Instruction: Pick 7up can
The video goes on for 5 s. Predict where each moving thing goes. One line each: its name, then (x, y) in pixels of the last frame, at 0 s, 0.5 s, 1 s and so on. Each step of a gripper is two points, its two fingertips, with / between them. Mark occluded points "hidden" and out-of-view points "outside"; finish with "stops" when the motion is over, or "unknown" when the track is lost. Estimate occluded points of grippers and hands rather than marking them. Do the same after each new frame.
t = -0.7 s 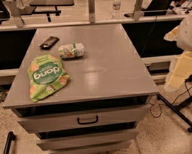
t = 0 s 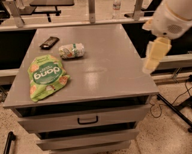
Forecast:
white and green 7up can: (72, 51) (72, 51) (72, 51) (72, 51) (72, 51) (72, 51) (72, 51) (73, 51) (77, 48) (80, 46) (78, 47)
robot gripper with yellow fingers: (146, 72)/(144, 28) (124, 59)/(122, 20) (108, 53)/(104, 18) (95, 53)/(91, 21) (83, 57)/(80, 28) (74, 63)/(72, 35) (68, 64)/(66, 42) (66, 62)/(65, 47) (69, 58)/(68, 45) (72, 55)/(71, 43) (70, 56)/(69, 43)

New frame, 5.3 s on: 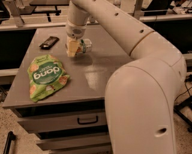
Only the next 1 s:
white and green 7up can: (79, 47) (81, 45) (83, 40)
robot gripper with yellow fingers: (71, 56)/(70, 43) (72, 54)/(71, 42) (74, 50)/(73, 37)

